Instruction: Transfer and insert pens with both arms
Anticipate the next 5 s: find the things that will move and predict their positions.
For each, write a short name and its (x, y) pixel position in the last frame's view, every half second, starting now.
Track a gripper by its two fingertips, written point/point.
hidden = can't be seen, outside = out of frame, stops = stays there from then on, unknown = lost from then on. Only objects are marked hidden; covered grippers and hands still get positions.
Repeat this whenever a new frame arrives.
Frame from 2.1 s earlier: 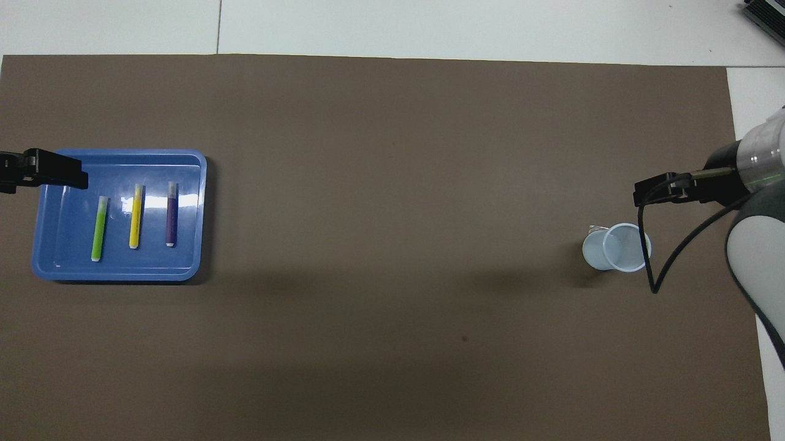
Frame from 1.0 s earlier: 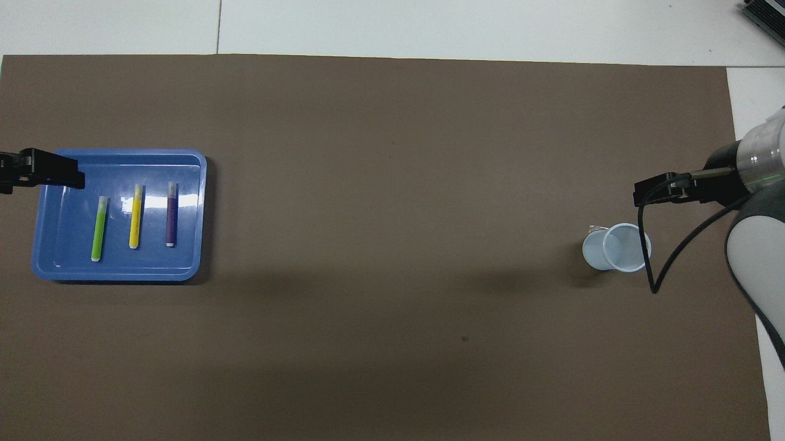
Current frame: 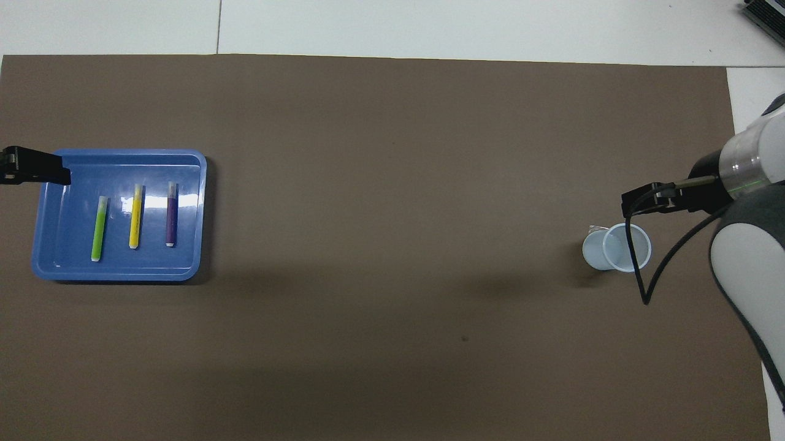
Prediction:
robot's left gripper: (62, 175)/outside (93, 198)/(31, 206) (125, 210)/(70, 218) (145, 208)/(94, 215) (160, 202)/(113, 210) (175, 198)/(132, 205) (182, 198)/(143, 205) (186, 198)/(153, 203) (179, 198)/(163, 200) stops
robot's right gripper: (688, 205)/(627, 210) (632, 214)/(575, 225) (578, 238)/(523, 248) (542, 253)/(490, 262) (505, 269)/(454, 273) (489, 277)/(437, 282) (474, 281)/(423, 287) (472, 282)/(420, 286) (464, 281)/(412, 281) (459, 283)/(408, 281) (445, 286)/(395, 278)

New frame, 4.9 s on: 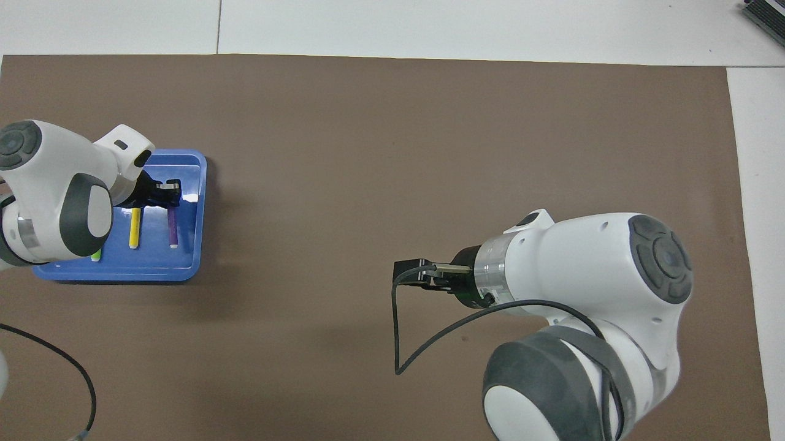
purple pen: (172, 216) (166, 207) (195, 200) (218, 202) (223, 208) (222, 228) (220, 247) (221, 250) (221, 250) (221, 250) (227, 250)
robot's left gripper: (176, 201)/(168, 202) (168, 188)/(161, 191) (189, 182)/(183, 189) (227, 189)/(224, 198) (227, 206)/(225, 216) (222, 226)/(221, 236) (221, 242)/(220, 252) stops
robot's right gripper: (447, 287)/(397, 279) (442, 283)/(393, 273) (417, 289)/(369, 269) (360, 289)/(317, 260) (306, 271)/(266, 236) (270, 247)/(230, 210) (262, 247)/(225, 213) (245, 268)/(206, 238) (247, 267)/(212, 239) (233, 257)/(221, 248) (232, 255)/(224, 249)

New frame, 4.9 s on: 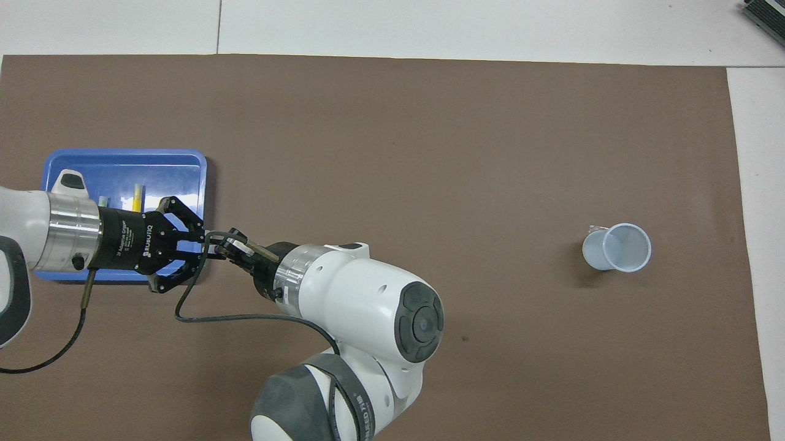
purple pen: (221, 250) (243, 251) (273, 257) (361, 261) (415, 263) hidden (622, 241) (625, 244) (622, 243) (618, 240) hidden
robot's left gripper: (223, 243)/(222, 253) (229, 232)/(224, 267) (222, 221)/(212, 274) (187, 238)/(161, 273) (153, 243)/(112, 260) (129, 253)/(83, 265) (120, 246)/(75, 258) (132, 229)/(85, 241) (141, 218)/(97, 229) (150, 213)/(108, 221) (148, 208)/(107, 215)
robot's right gripper: (232, 255)/(224, 249) (236, 251)/(227, 245) (262, 256)/(252, 251) (376, 261)/(365, 261) (535, 246)/(526, 253) (617, 236)/(612, 245) (627, 237)/(623, 246) (638, 241)/(635, 250) (647, 229)/(632, 267) (631, 232)/(604, 271) (588, 235)/(544, 267)

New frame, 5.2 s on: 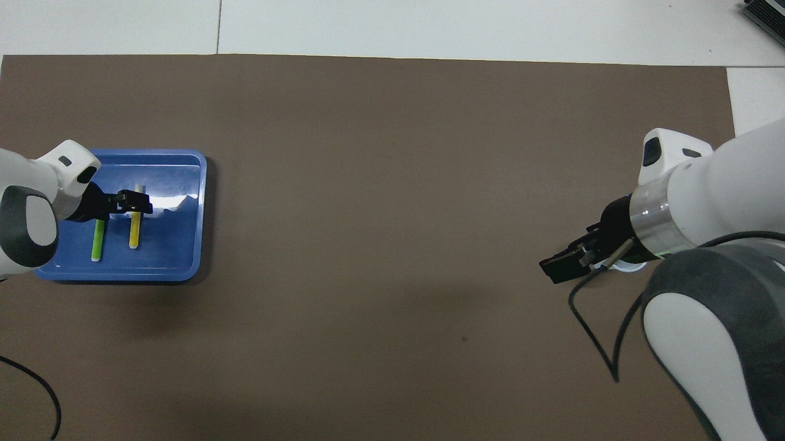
yellow pen: (136, 217) (136, 217) (137, 217) (137, 217) (133, 221) (142, 228) (156, 223) (184, 247) (210, 277) (225, 295) (237, 310)
robot's left gripper: (151, 205)/(111, 212) (152, 205)/(122, 210) (144, 205)/(135, 206) (144, 206)/(135, 208) (137, 208)/(127, 211) (144, 211)/(134, 218) (163, 209)/(157, 220) (185, 236)/(182, 250) (210, 271)/(208, 286) (230, 293)/(228, 308) (233, 299)/(232, 314)
robot's right gripper: (561, 249)/(513, 272) (523, 266)/(470, 272) (495, 271)/(443, 267) (457, 281)/(404, 265) (451, 282)/(399, 264) (450, 283)/(397, 265) (450, 283)/(398, 265) (434, 279)/(385, 254) (356, 290)/(307, 256) (292, 313)/(241, 282) (269, 335)/(218, 308)

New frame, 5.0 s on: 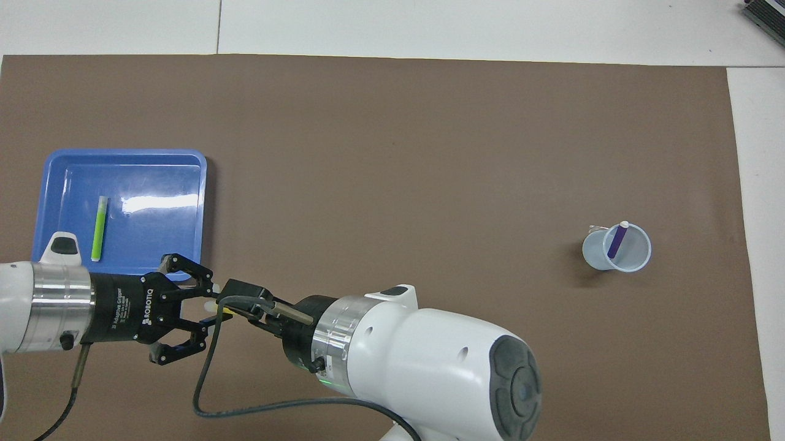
yellow pen: (237, 310) (240, 314) (238, 315) (239, 315) (239, 315) (251, 310) (311, 290) (428, 271) (563, 262) (626, 246) (642, 238)
robot's left gripper: (233, 299)/(232, 314) (236, 301)/(235, 317) (236, 303)/(234, 318) (237, 304)/(236, 319) (237, 303)/(236, 318) (242, 297)/(238, 329) (235, 287)/(226, 339) (186, 298)/(163, 341) (134, 307)/(97, 334) (84, 301)/(39, 311) (79, 281)/(35, 283)
robot's right gripper: (269, 335)/(218, 308) (264, 326)/(226, 306) (260, 315)/(232, 300) (251, 319)/(230, 309) (247, 317)/(237, 312) (252, 310)/(242, 305) (317, 286)/(308, 283) (446, 283)/(436, 285) (579, 268)/(572, 275) (629, 234)/(625, 244) (645, 237)/(641, 247)

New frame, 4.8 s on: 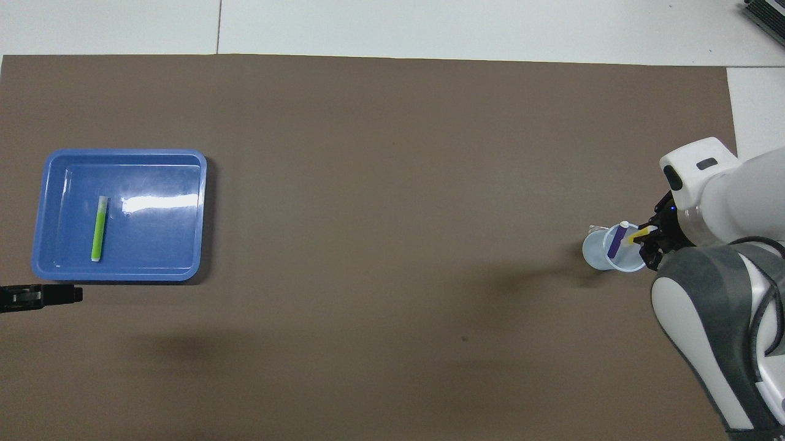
yellow pen: (642, 234) (641, 243) (639, 255) (622, 262) (622, 262) hidden hidden hidden hidden hidden hidden
green pen: (99, 229) (99, 229) (99, 229) (99, 229) (99, 229) (102, 229) (103, 231) (101, 228) (114, 228) (137, 229) (176, 240)
robot's left gripper: (73, 291)/(28, 295) (87, 263)/(46, 265) (94, 244)/(55, 246) (109, 227)/(73, 229) (114, 216)/(79, 218) (112, 214)/(95, 215) (109, 214)/(98, 215) (107, 215)/(96, 217) (117, 212)/(107, 217) (138, 214)/(130, 224) (174, 226)/(170, 239)
robot's right gripper: (647, 233)/(643, 242) (647, 244)/(643, 253) (643, 253)/(639, 261) (641, 243)/(629, 271) (595, 247)/(581, 274) (546, 263)/(526, 284) (494, 284)/(468, 291) (461, 288)/(428, 283) (455, 288)/(411, 271) (448, 293)/(404, 271) (420, 291)/(378, 259)

